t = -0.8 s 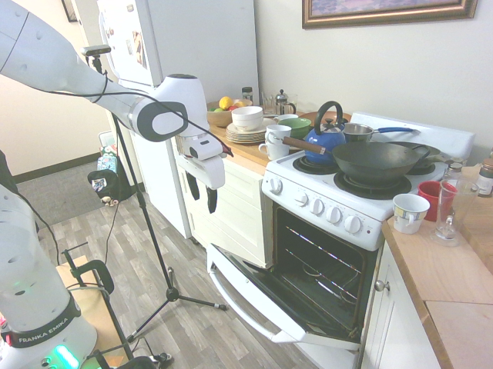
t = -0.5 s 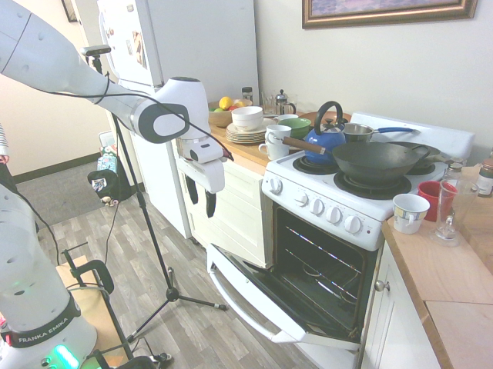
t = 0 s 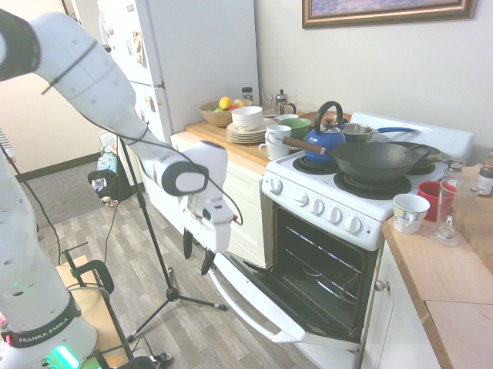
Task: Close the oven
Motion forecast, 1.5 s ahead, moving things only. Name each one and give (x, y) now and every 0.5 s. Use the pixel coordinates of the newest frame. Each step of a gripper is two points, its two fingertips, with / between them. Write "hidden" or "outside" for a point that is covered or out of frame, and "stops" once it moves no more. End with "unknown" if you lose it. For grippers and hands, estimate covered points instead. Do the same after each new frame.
white oven door: (279, 300) (279, 300) (283, 297) (302, 286)
robot gripper: (187, 258)/(203, 274) (203, 283)/(217, 300) (220, 295)/(233, 312) (236, 261)/(250, 277)

